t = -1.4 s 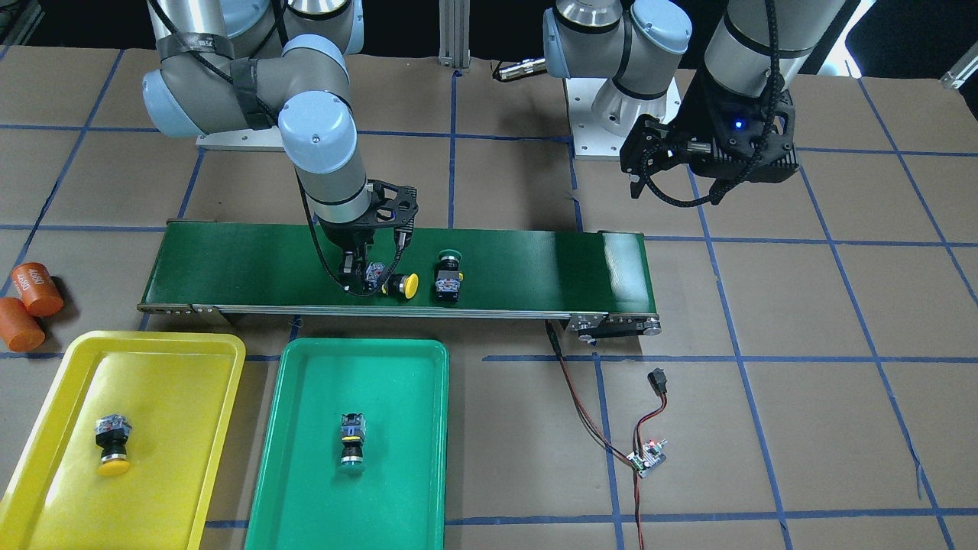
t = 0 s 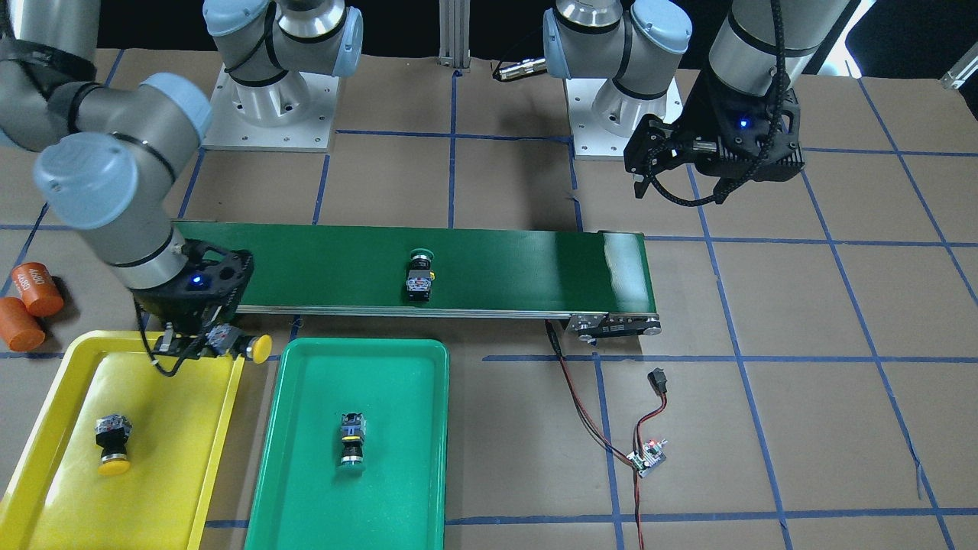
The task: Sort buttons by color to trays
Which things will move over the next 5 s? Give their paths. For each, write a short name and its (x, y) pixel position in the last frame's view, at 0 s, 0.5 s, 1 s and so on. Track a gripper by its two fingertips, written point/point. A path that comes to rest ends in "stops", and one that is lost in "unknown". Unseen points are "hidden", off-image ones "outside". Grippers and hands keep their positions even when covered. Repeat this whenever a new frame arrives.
yellow-capped push button: (238, 344) (195, 387) (156, 426) stops
green-capped push button: (419, 275) (407, 275) (395, 275) (383, 275) (371, 275) (360, 279) (347, 327) (333, 375) (323, 414) (319, 429) (319, 429)
robot's left gripper: (712, 199)/(640, 193) (714, 197)/(642, 191) (716, 197)/(644, 191) (719, 197)/(647, 192) (721, 198)/(649, 193) (725, 198)/(653, 193) (720, 194)/(649, 189) (725, 194)/(653, 190) (729, 194)/(657, 190) (737, 195)/(665, 192) (739, 195)/(667, 192)
robot's right gripper: (184, 356)/(171, 381) (134, 386)/(111, 422) (183, 322)/(136, 375) (284, 273)/(230, 308) (378, 258)/(324, 281) (388, 267)/(339, 286) (378, 290)/(350, 300) (355, 347)/(322, 359) (331, 361)/(272, 383) (343, 289)/(267, 315) (332, 176)/(251, 195)

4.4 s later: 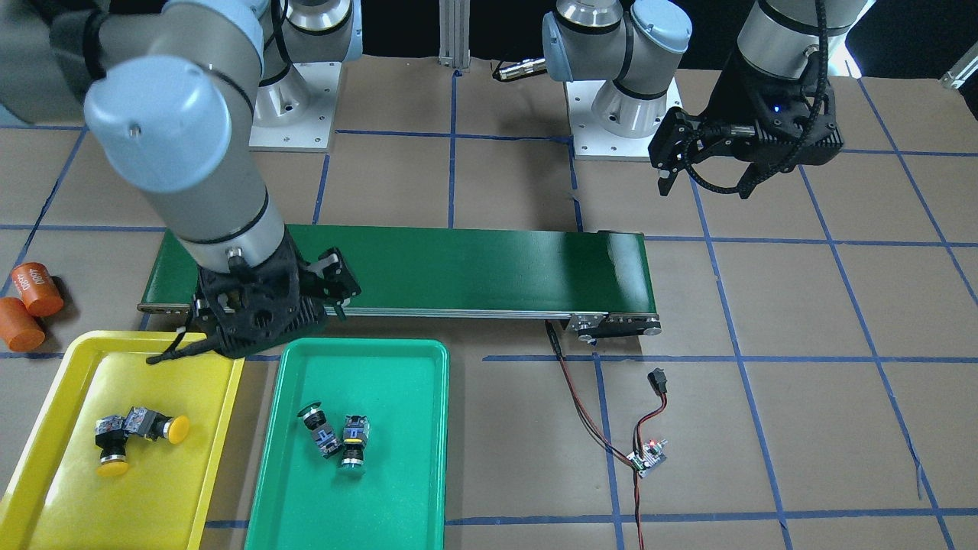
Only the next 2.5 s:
robot's right gripper: (340, 313)/(264, 340) (338, 196)/(258, 216) (302, 159)/(220, 174) (279, 177)/(198, 189) (272, 197)/(191, 196) (281, 198)/(200, 196)

